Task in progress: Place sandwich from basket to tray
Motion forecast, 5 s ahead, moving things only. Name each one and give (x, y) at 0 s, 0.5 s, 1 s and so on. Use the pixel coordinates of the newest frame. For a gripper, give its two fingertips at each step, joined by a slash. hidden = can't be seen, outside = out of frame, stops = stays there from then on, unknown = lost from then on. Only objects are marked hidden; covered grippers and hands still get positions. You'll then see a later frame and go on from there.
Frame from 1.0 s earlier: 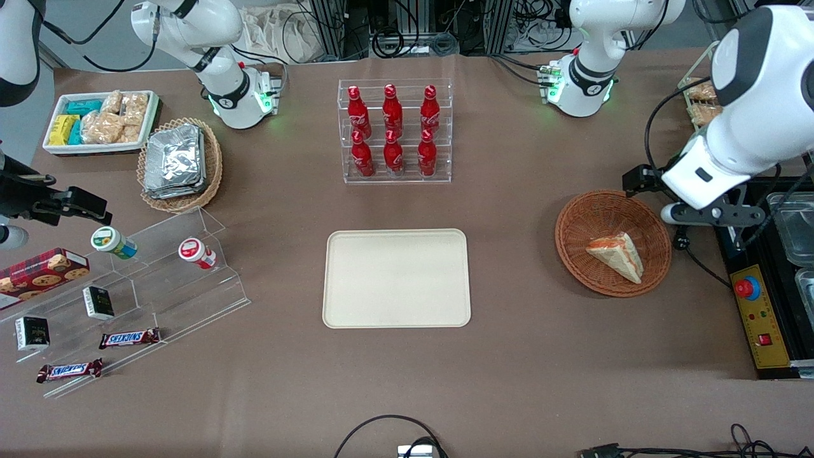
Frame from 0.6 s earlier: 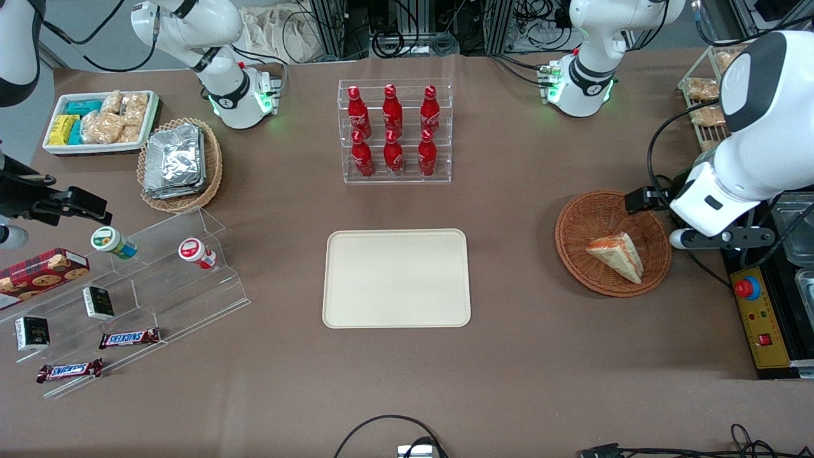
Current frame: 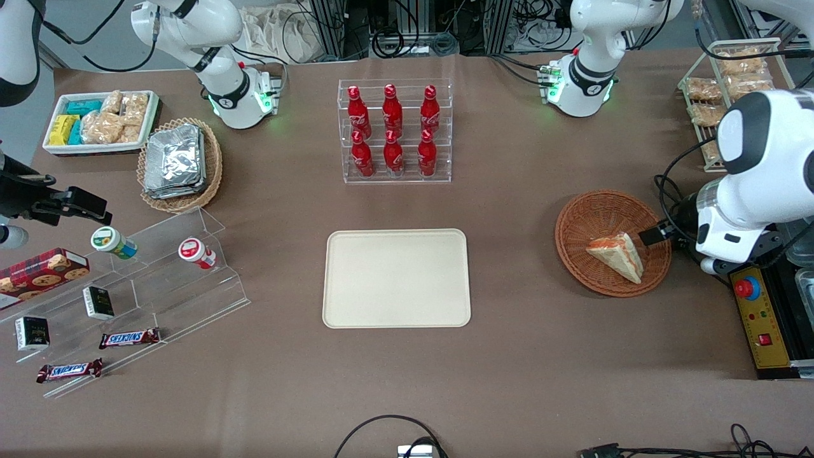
wrapped triangular sandwich: (617, 256) (617, 256) (617, 256) (617, 256) (617, 256) (621, 256) (634, 258) (609, 259) (528, 260) (476, 263) (455, 266)
gripper: (643, 236)/(680, 216) (628, 240)/(652, 215) (620, 245)/(639, 218) (614, 251)/(631, 224) (610, 254)/(626, 226) (612, 250)/(618, 240) (636, 245)/(642, 238) (607, 241)/(615, 238) (513, 237)/(522, 236) (458, 244)/(465, 242) (450, 251)/(456, 250)

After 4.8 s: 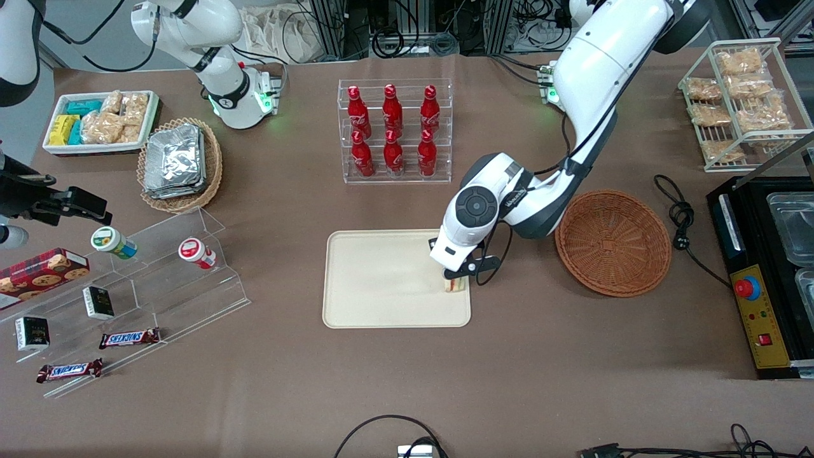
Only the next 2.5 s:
gripper: (450, 248)/(457, 246) (452, 254)/(458, 253) (441, 258)/(468, 251) (456, 239)/(492, 231) (517, 210)/(558, 206) (608, 201)/(656, 200)

